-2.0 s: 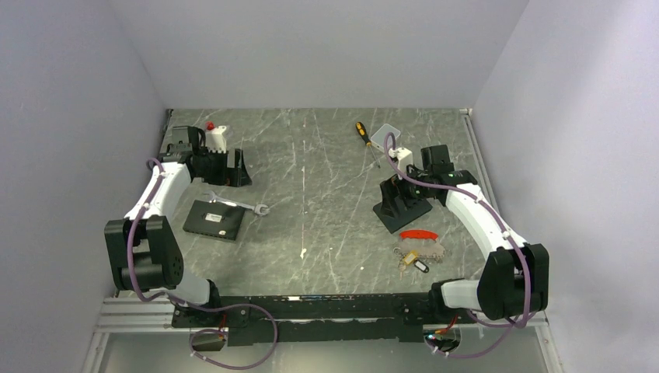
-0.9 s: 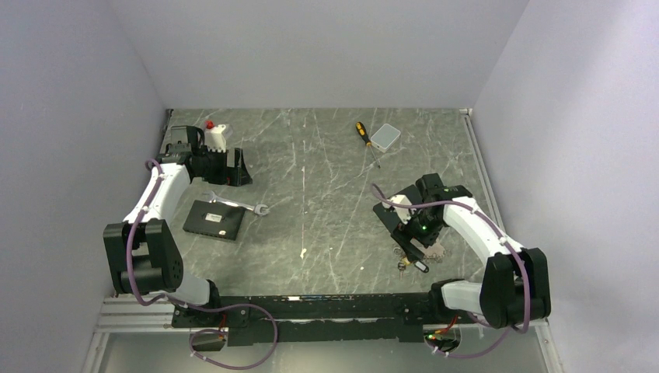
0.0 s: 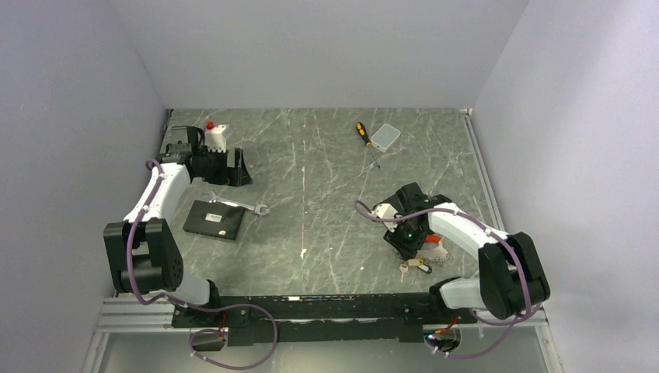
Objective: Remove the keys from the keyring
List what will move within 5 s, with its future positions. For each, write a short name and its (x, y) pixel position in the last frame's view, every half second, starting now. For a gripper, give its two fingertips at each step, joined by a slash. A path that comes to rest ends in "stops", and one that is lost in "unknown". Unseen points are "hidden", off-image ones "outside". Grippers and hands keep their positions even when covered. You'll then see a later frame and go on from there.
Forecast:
metal keyring holder with red handle: (424, 247) (431, 214) hidden (332, 209) hidden (307, 202) (307, 201) (302, 204) (306, 205) (321, 222) (319, 225)
key with yellow tag: (411, 266) (407, 224) (394, 205) (326, 234) (300, 246) (300, 240) hidden (300, 227) (292, 230) (302, 250) (302, 250)
key with black tag: (424, 268) (413, 224) hidden (334, 228) hidden hidden hidden (306, 228) (298, 231) (313, 248) (310, 252)
robot's left gripper: (229, 178)/(252, 181) (230, 179)/(252, 182) (237, 178)/(257, 181) (256, 168)/(266, 168) (286, 192)/(293, 191) (298, 200)/(301, 201) (299, 199)/(299, 199) (295, 197)/(295, 197) (291, 201)/(291, 201) (310, 219)/(310, 219) (309, 221)/(309, 221)
robot's right gripper: (406, 256)/(411, 248) (416, 225)/(424, 217) (388, 195)/(394, 184) (336, 211)/(337, 199) (305, 229)/(303, 217) (303, 223)/(302, 211) (304, 225)/(302, 204) (321, 210)/(322, 181) (347, 185)/(355, 167) (330, 207)/(333, 196) (325, 217)/(326, 213)

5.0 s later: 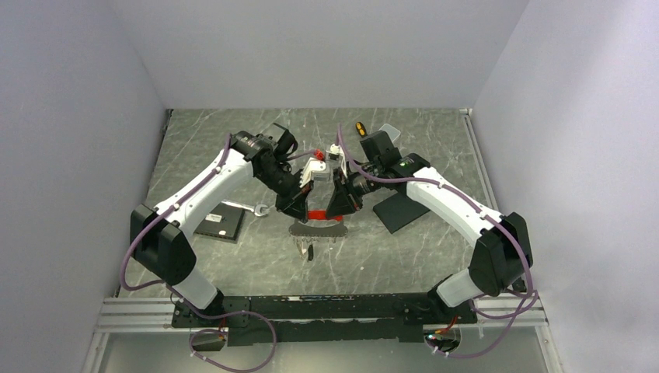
metal keyring holder with red handle: (318, 225) (321, 222) (320, 204) (320, 199) (319, 201) (324, 210) (325, 205) (328, 193) (331, 188) (330, 185) (330, 182)
key with yellow tag: (302, 249) (302, 247) (299, 226) (299, 222) (295, 220) (305, 236) (301, 218) (306, 206) (306, 199) stops
key with black tag: (310, 252) (313, 245) (310, 222) (310, 217) (307, 220) (316, 233) (309, 220) (318, 212) (318, 204) stops
robot's left gripper: (308, 221)/(308, 221) (298, 194)/(299, 208) (293, 187)/(293, 199) (296, 191)/(295, 197) (300, 196)/(300, 196) (306, 205)/(306, 205) (305, 199)/(304, 203) (284, 179)/(284, 197) (291, 183)/(290, 199) (303, 183)/(301, 195) (310, 189)/(307, 199)
robot's right gripper: (325, 216)/(325, 214) (327, 212)/(327, 211) (331, 191)/(331, 191) (329, 187)/(329, 187) (329, 193)/(330, 184) (318, 209)/(318, 200) (313, 211)/(313, 210) (318, 189)/(318, 189) (320, 185)/(320, 184) (318, 182)/(318, 181) (319, 177)/(319, 177)

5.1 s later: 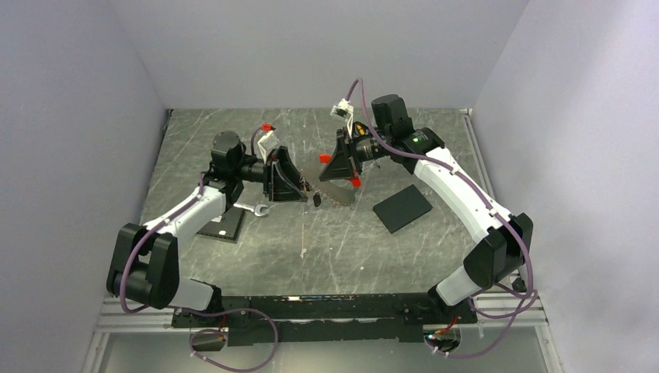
metal keyring holder with red handle: (331, 181) (332, 178) (334, 176) (337, 179) (334, 186) (323, 198) (309, 204) (294, 208) (298, 216) (298, 211) (304, 210)
robot's left gripper: (311, 189)/(307, 199) (313, 191)/(310, 199) (310, 191)/(309, 193) (308, 185)/(308, 185) (302, 186)/(302, 186) (306, 188)/(306, 188) (306, 198)/(306, 198) (299, 206)/(299, 206) (289, 202)/(289, 202) (293, 200)/(293, 200) (296, 194)/(296, 194)
robot's right gripper: (320, 177)/(320, 176) (321, 174)/(321, 173) (322, 170)/(322, 170) (329, 173)/(329, 173) (328, 183)/(328, 182) (332, 197)/(333, 195) (333, 202)/(335, 195) (333, 196)/(335, 188) (334, 195)/(335, 187) (333, 193)/(335, 185) (325, 196)/(326, 182)

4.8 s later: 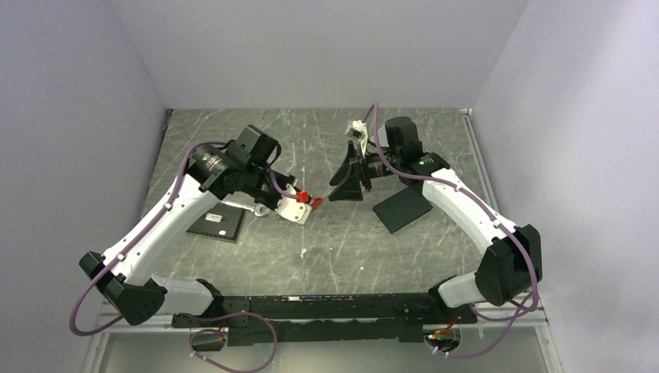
metal keyring holder with red handle: (303, 207) (306, 213) (308, 213) (309, 211) (313, 211) (308, 210) (316, 205) (316, 203) (312, 199) (316, 197) (317, 202)
robot's left gripper: (294, 198)/(294, 198) (298, 194)/(298, 194) (300, 192)/(300, 192) (293, 198)/(293, 198) (293, 191)/(293, 191) (298, 184)/(298, 184) (318, 180)/(318, 180) (320, 172)/(320, 172) (318, 172)/(318, 172) (312, 175)/(312, 175) (309, 181)/(309, 181)
robot's right gripper: (329, 197)/(330, 183) (315, 205)/(315, 189) (308, 204)/(308, 202) (311, 199)/(311, 199) (314, 199)/(314, 199) (313, 202)/(313, 201) (324, 195)/(324, 194) (326, 190)/(325, 189) (326, 195)/(326, 193) (329, 204)/(327, 197) (332, 186)/(330, 175)

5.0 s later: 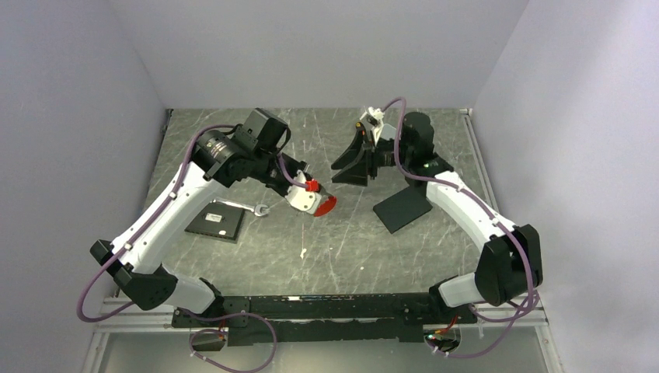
metal keyring holder with red handle: (317, 203) (315, 206) (313, 208) (314, 213) (309, 213) (318, 211) (316, 208) (311, 206) (308, 201) (308, 219) (319, 223)
robot's left gripper: (308, 182)/(308, 182) (306, 189)/(306, 189) (307, 193)/(307, 193) (306, 194)/(306, 194) (306, 195)/(306, 195) (308, 194)/(308, 194) (307, 196)/(307, 196) (313, 197)/(313, 197) (314, 196)/(314, 196) (313, 209)/(313, 209) (309, 208)/(309, 208)
robot's right gripper: (332, 179)/(331, 167) (331, 172)/(331, 163) (310, 185)/(309, 178) (312, 196)/(311, 189) (317, 198)/(315, 188) (317, 195)/(315, 185) (337, 175)/(337, 166) (340, 183)/(340, 175) (341, 185)/(341, 179) (338, 173)/(338, 166) (328, 189)/(326, 180)

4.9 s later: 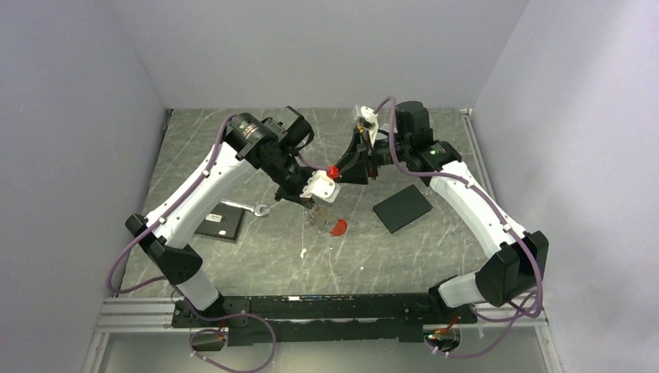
metal keyring holder with red handle: (325, 222) (302, 227) (306, 226) (301, 232) (305, 233) (299, 229) (303, 230) (297, 231) (301, 233) (304, 230) (299, 228)
key with yellow tag: (310, 208) hidden hidden (293, 203) (294, 200) (295, 199) (295, 199) (295, 198) (295, 197) (292, 195) hidden
key with black tag: hidden hidden (307, 219) (307, 226) (314, 229) (318, 232) (313, 228) (310, 229) (307, 229) (308, 224) (308, 222)
robot's left gripper: (312, 208)/(312, 208) (304, 208)/(304, 208) (300, 212)/(300, 212) (297, 213)/(297, 213) (299, 209)/(299, 209) (300, 209)/(300, 209) (299, 209)/(299, 209) (300, 210)/(300, 210) (299, 210)/(299, 210) (295, 206)/(295, 206) (294, 202)/(294, 202)
robot's right gripper: (332, 180)/(331, 172) (322, 200)/(319, 190) (316, 191)/(314, 183) (309, 194)/(307, 186) (304, 218)/(301, 210) (307, 223)/(303, 213) (307, 220)/(304, 213) (305, 219)/(303, 214) (302, 217)/(302, 217) (302, 212)/(302, 212) (302, 205)/(302, 205)

